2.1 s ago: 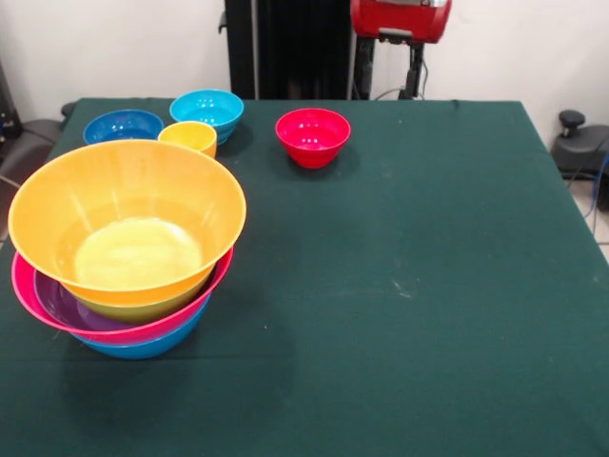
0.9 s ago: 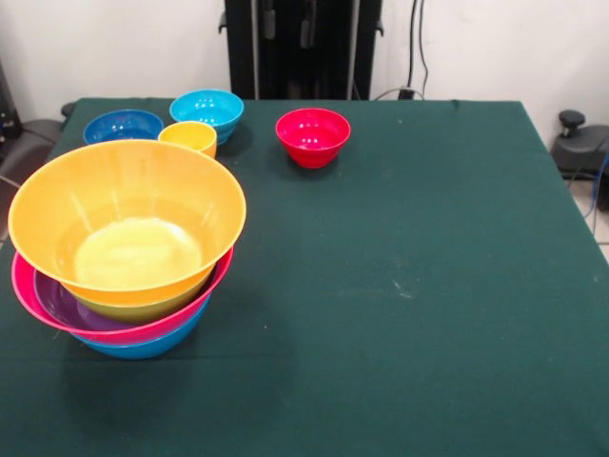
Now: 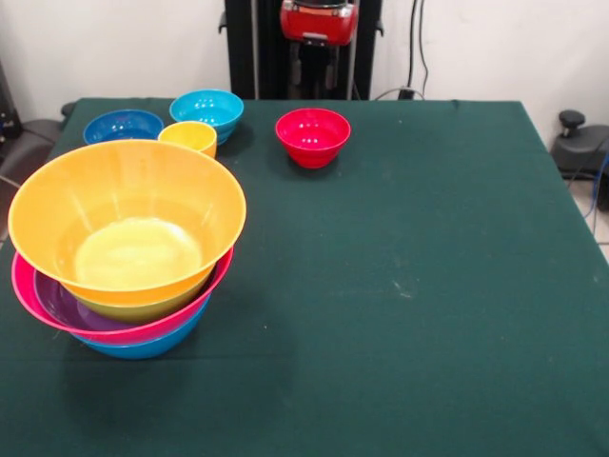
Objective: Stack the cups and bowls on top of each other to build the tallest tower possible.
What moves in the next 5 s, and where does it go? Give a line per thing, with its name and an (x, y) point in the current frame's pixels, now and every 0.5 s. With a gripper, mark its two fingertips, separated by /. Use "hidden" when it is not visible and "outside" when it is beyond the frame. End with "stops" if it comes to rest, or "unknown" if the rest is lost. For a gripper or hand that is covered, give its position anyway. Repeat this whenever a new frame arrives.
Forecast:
gripper: (329, 87)/(303, 83) (342, 91)/(317, 88) (351, 97)/(327, 94) (347, 111)/(323, 107) (343, 123)/(319, 120) (344, 124)/(320, 121) (345, 132)/(320, 127) (345, 132)/(319, 127) (346, 132)/(319, 127) (342, 130)/(316, 124) (350, 105)/(323, 99)

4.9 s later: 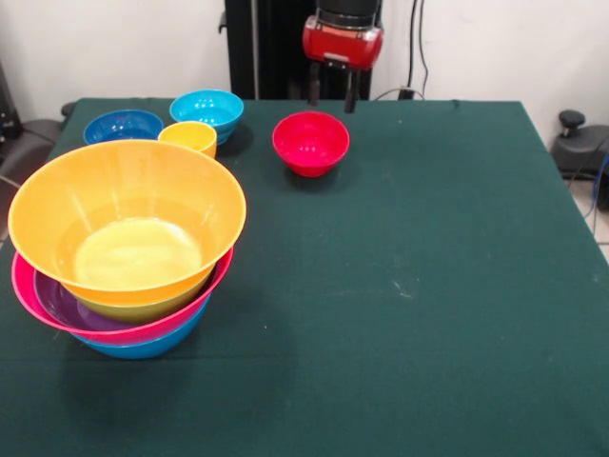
gripper: (347, 111)/(320, 104) (364, 90)/(337, 83) (365, 88)/(338, 82) (361, 103)/(336, 96) (360, 116)/(335, 110) (349, 137)/(324, 131) (340, 159)/(315, 153) (347, 158)/(322, 152) (374, 130)/(348, 123) (382, 111)/(354, 104) (366, 118)/(339, 110)

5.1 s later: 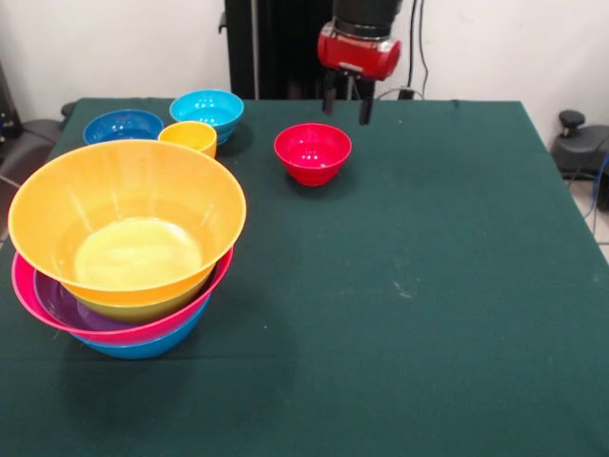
small red bowl: (313, 153) (313, 153) (324, 151) (332, 149) (326, 149) (315, 150) (315, 150) (316, 150) (313, 148) (312, 145) (316, 121)
gripper: (361, 122)/(335, 114) (341, 146)/(316, 137) (347, 167)/(322, 159) (350, 170)/(325, 162) (352, 168)/(326, 160) (354, 155)/(326, 148) (357, 160)/(329, 152) (359, 164)/(333, 157) (345, 165)/(336, 163) (344, 161)/(340, 160) (347, 128)/(347, 128)

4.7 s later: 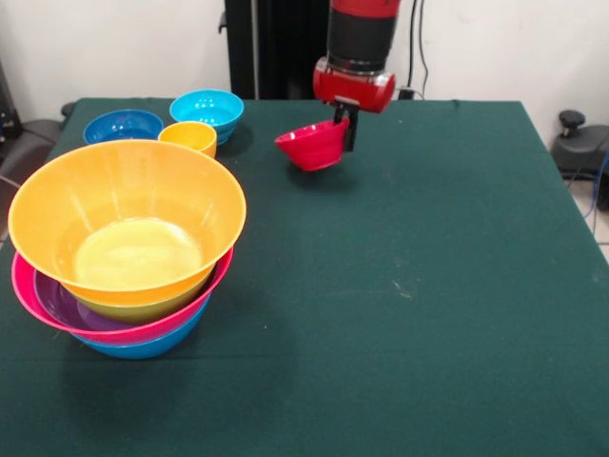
small red bowl: (314, 144) (318, 106) (319, 76) (288, 70) (249, 70) (253, 54) (249, 38) (210, 37) (183, 71) (158, 125) (155, 160)
gripper: (342, 153)/(342, 153) (350, 111)/(350, 111) (355, 80)/(355, 80) (329, 73)/(329, 73) (279, 77)/(279, 77) (297, 57)/(297, 57) (295, 39)/(295, 39) (257, 35)/(257, 35) (230, 78)/(230, 78) (203, 135)/(203, 135) (200, 177)/(200, 177)

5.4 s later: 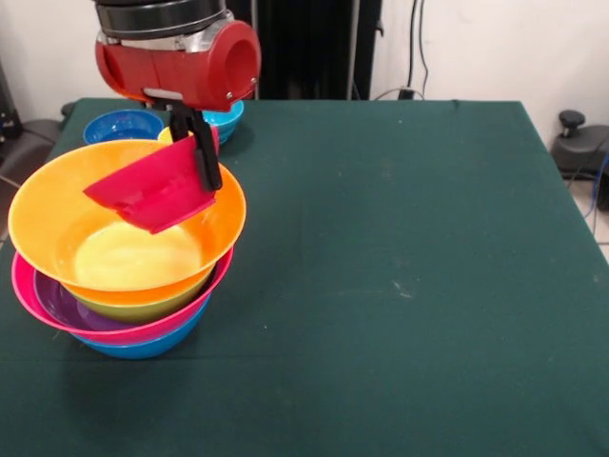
small red bowl: (157, 183) (105, 179) (153, 240) (161, 241) stops
gripper: (200, 188)/(200, 188) (150, 187)/(150, 187) (140, 189)/(105, 178) (157, 195)/(121, 184) (197, 176)/(158, 166) (283, 108)/(237, 100) (315, 62)/(269, 55) (300, 50)/(259, 41) (295, 69)/(257, 60) (282, 98)/(248, 91) (261, 111)/(231, 104)

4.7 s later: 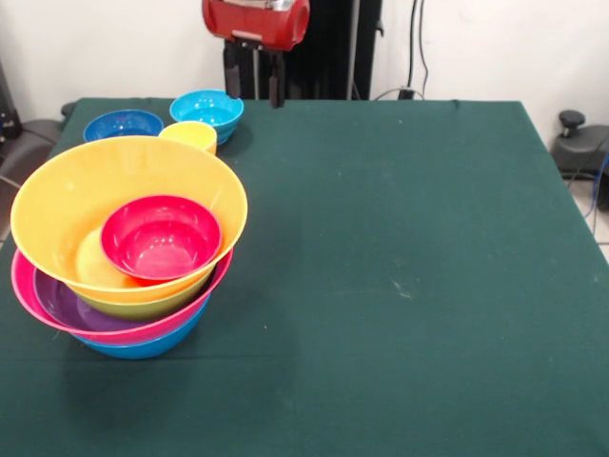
small light blue bowl: (207, 116) (207, 116) (207, 116) (207, 116) (207, 116) (207, 116) (207, 116) (200, 121) (194, 125) stops
gripper: (271, 106)/(239, 99) (257, 112)/(228, 105) (261, 102)/(234, 97) (261, 93)/(236, 88) (256, 97)/(232, 93) (265, 98)/(242, 94) (265, 105)/(243, 101) (254, 116)/(232, 111) (241, 119)/(218, 114) (227, 116)/(202, 111) (223, 136)/(197, 131)

